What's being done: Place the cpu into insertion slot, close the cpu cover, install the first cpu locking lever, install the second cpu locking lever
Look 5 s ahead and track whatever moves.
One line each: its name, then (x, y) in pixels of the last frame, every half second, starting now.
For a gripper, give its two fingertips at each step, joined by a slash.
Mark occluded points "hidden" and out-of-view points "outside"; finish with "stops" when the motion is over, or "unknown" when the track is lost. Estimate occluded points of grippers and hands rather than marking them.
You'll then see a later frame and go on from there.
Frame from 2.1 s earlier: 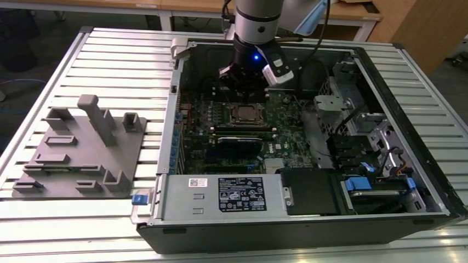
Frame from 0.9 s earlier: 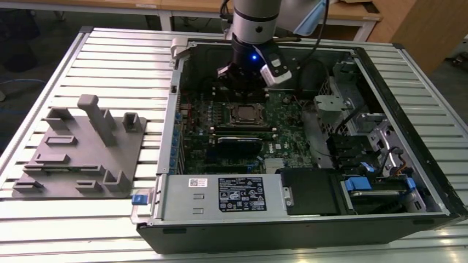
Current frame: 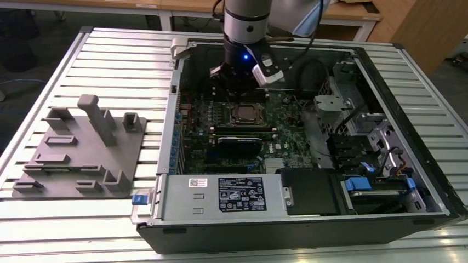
gripper: (237, 105)/(237, 105) (233, 105)/(233, 105) (232, 105)/(232, 105) (232, 105)/(232, 105) (232, 104)/(232, 104) (232, 103)/(232, 103) (231, 103)/(231, 103) (229, 104)/(229, 104) (227, 104)/(227, 104) (226, 104)/(226, 104) (223, 104)/(223, 104)

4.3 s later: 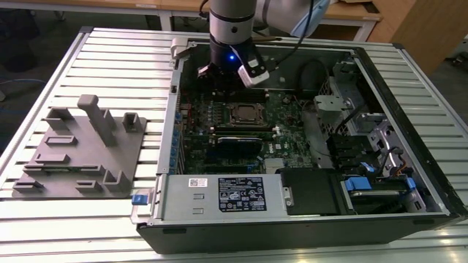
gripper: (226, 104)/(226, 104) (224, 104)/(224, 104) (221, 104)/(221, 104) (219, 102)/(219, 102) (217, 100)/(217, 100) (217, 97)/(217, 97) (217, 95)/(217, 95) (217, 94)/(217, 94) (219, 94)/(219, 94) (224, 94)/(224, 94) (229, 94)/(229, 94)

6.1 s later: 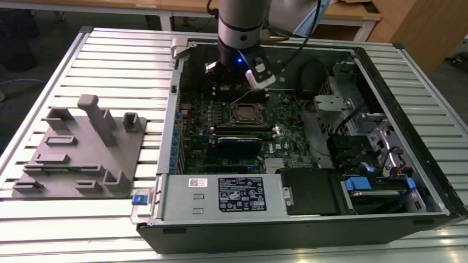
gripper: (232, 94)/(232, 94) (233, 96)/(233, 96) (236, 96)/(236, 96) (239, 96)/(238, 96) (241, 96)/(241, 96) (242, 96)/(242, 96) (242, 97)/(242, 97) (244, 97)/(244, 97) (246, 98)/(246, 98) stops

